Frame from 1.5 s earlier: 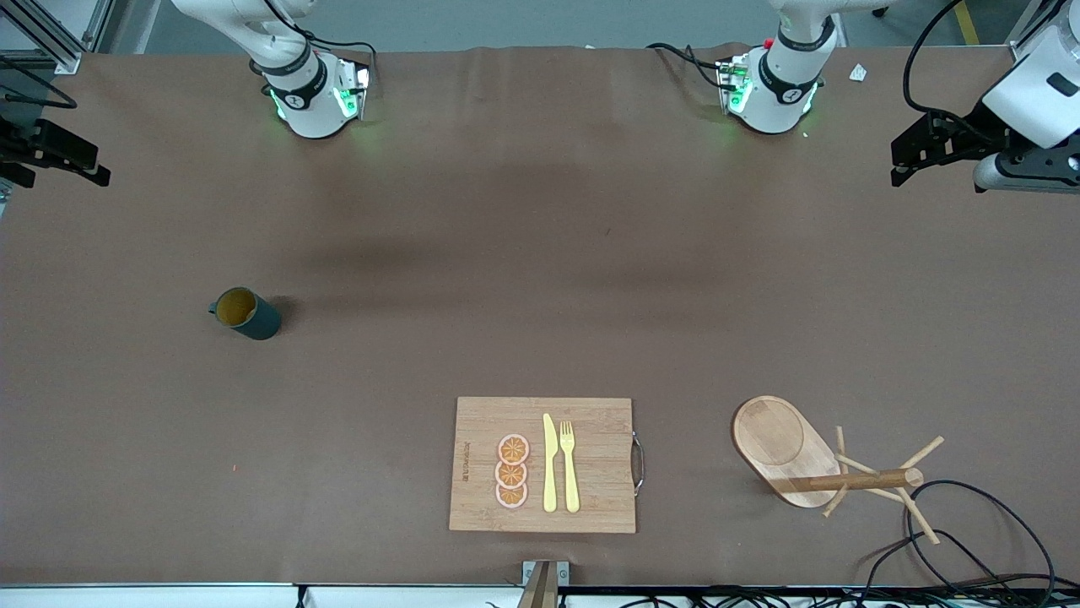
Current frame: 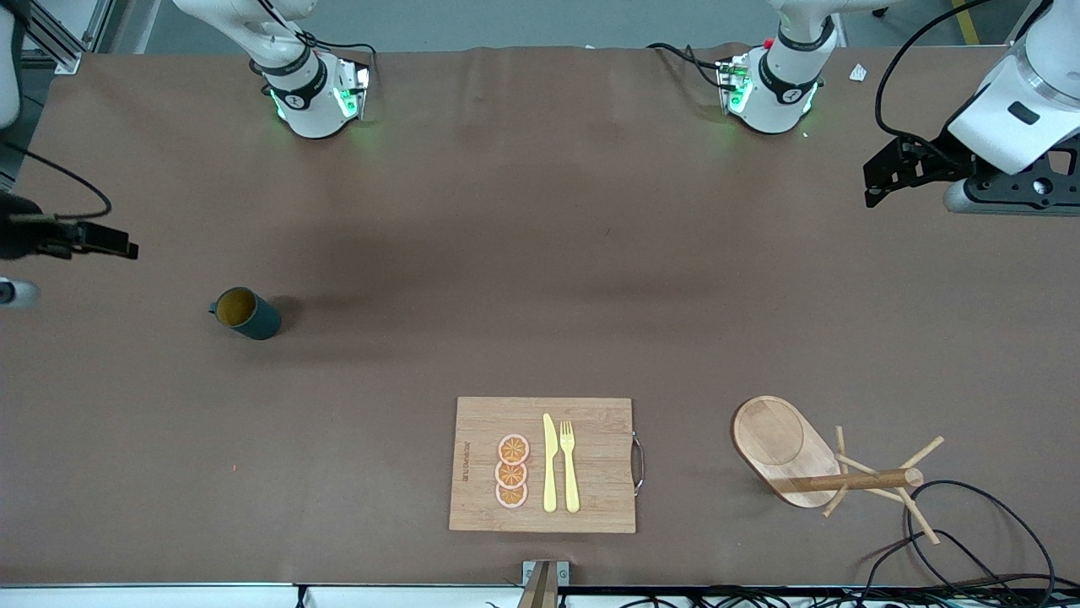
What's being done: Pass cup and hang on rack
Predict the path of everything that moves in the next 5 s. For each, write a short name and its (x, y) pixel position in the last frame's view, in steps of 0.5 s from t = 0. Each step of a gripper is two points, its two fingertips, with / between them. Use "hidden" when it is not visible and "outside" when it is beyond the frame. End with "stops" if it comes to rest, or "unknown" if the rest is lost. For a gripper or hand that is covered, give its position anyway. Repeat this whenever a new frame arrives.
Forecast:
dark teal cup with yellow interior: (246, 312) (246, 312) (246, 312) (251, 311) (258, 309) (270, 306) (363, 299) (465, 292) (513, 294) (538, 294) (538, 294)
robot's left gripper: (870, 202)/(944, 205) (867, 200)/(940, 203) (871, 200)/(945, 202) (871, 200)/(944, 203) (874, 203)/(948, 205) (867, 208)/(941, 211) (863, 220)/(936, 224) (876, 219)/(950, 223) (840, 219)/(913, 222) (819, 216)/(891, 219) (741, 208)/(809, 203)
robot's right gripper: (71, 252)/(133, 252) (126, 312)/(177, 298) (191, 315)/(235, 298) (208, 320)/(246, 301) (226, 316)/(233, 311) (240, 313)/(242, 312) (337, 299)/(339, 299) (445, 283)/(447, 283) (497, 289)/(499, 290) (519, 286)/(521, 287) (520, 284)/(528, 286)

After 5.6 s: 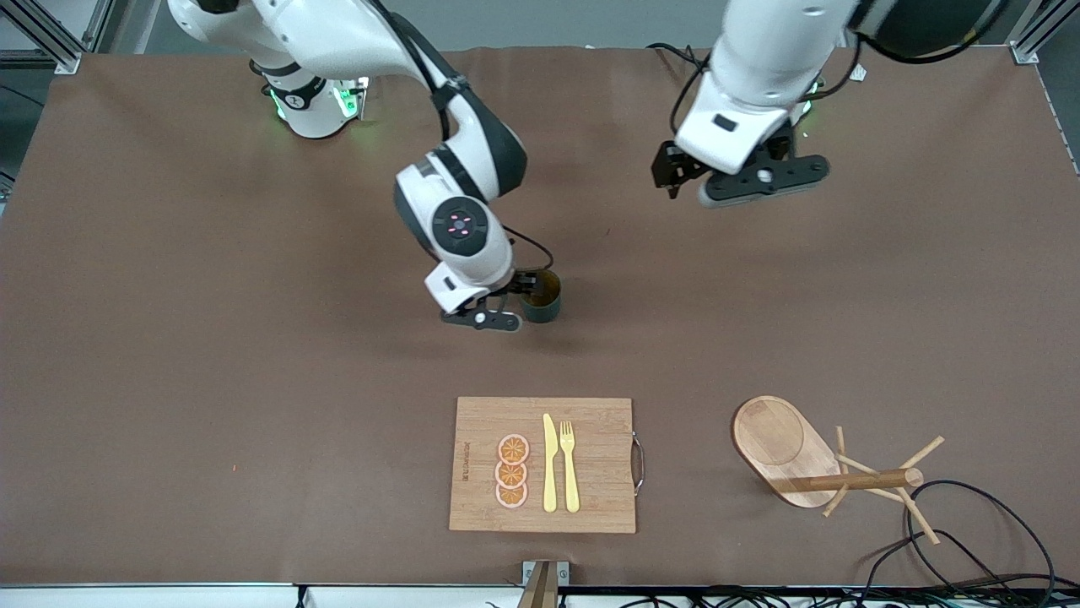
dark teal cup with yellow interior: (538, 294) (538, 294) (538, 294) (538, 294) (538, 294) (538, 294) (538, 294) (538, 294) (538, 294) (541, 304) (551, 313)
robot's left gripper: (673, 192)/(738, 180) (587, 210)/(646, 194) (521, 219)/(569, 197) (484, 247)/(525, 226) (484, 261)/(520, 239) (500, 270)/(529, 247) (509, 284)/(536, 262) (511, 289)/(534, 272) (520, 290)/(535, 278) (524, 294)/(531, 289) (524, 302)/(532, 295)
robot's right gripper: (481, 286)/(528, 291) (352, 299)/(405, 299) (204, 300)/(262, 296) (118, 283)/(179, 282) (87, 273)/(150, 273) (74, 268)/(139, 268) (79, 266)/(143, 265) (77, 236)/(142, 234) (71, 209)/(136, 209) (59, 195)/(126, 195) (48, 184)/(117, 184)

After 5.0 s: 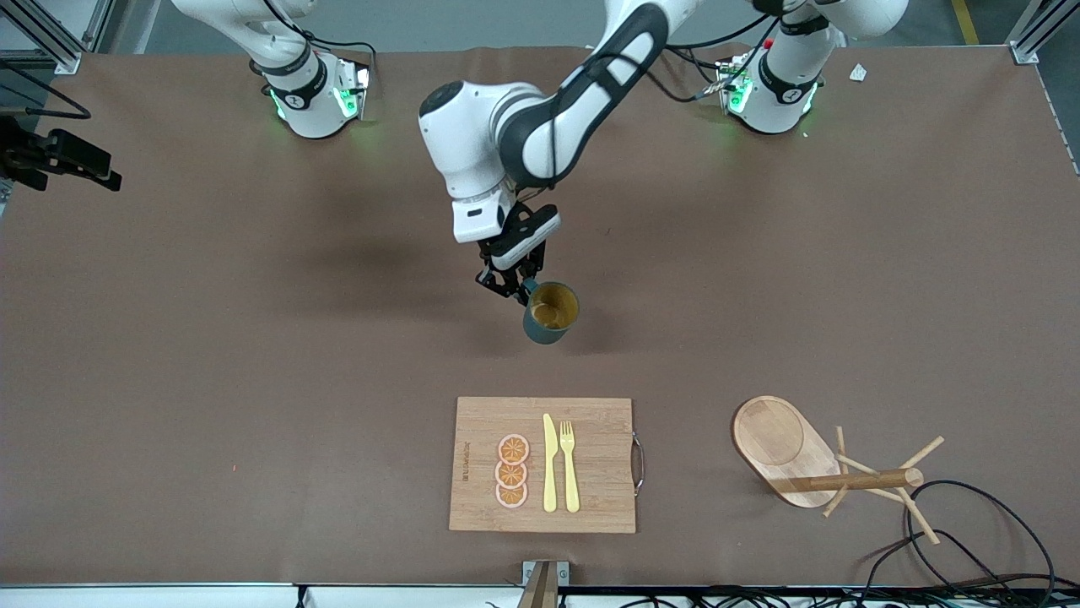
dark teal cup with yellow interior: (550, 312) (586, 315) (660, 354) (688, 386) (739, 417) (782, 444) (789, 450) (802, 446) (809, 449) (818, 451) (826, 454)
robot's left gripper: (524, 302)/(532, 295) (555, 303)/(563, 294) (622, 336)/(628, 326) (660, 371)/(663, 359) (718, 401)/(717, 388) (777, 428)/(773, 415) (792, 433)/(788, 421) (807, 426)/(802, 414) (814, 430)/(810, 419) (821, 434)/(816, 423) (831, 436)/(826, 425)

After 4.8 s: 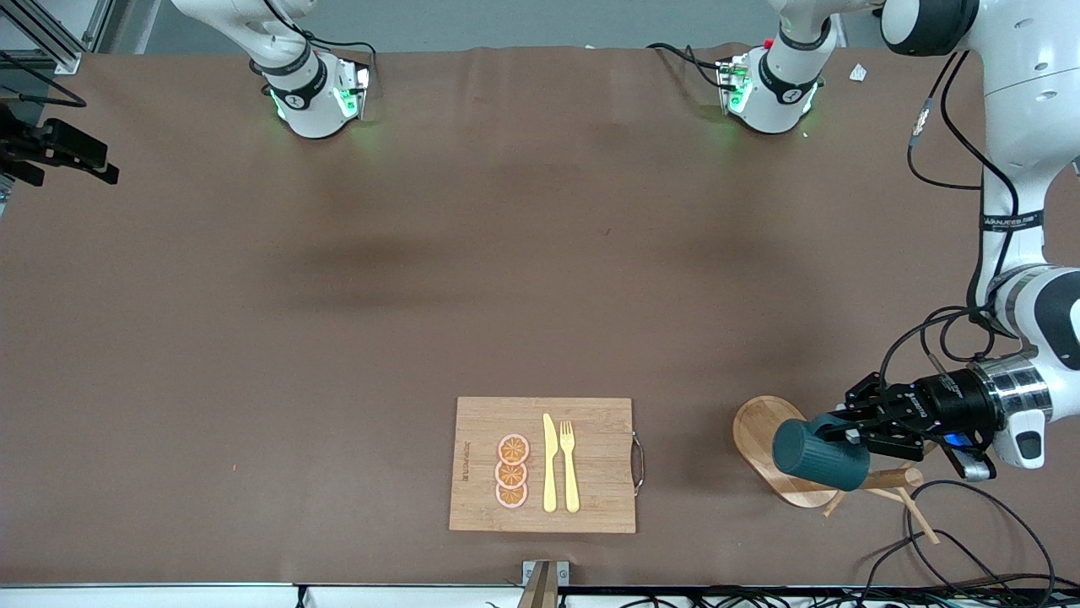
robot's left gripper: (825, 435)/(820, 424) (839, 438)/(834, 427) (842, 440)/(836, 429) (840, 441)/(835, 430) (844, 442)/(838, 431) (846, 444)/(838, 430) (872, 460)/(848, 421) (852, 421)/(848, 384) (860, 347)/(906, 326) (876, 275)/(943, 268) (903, 214)/(973, 212)

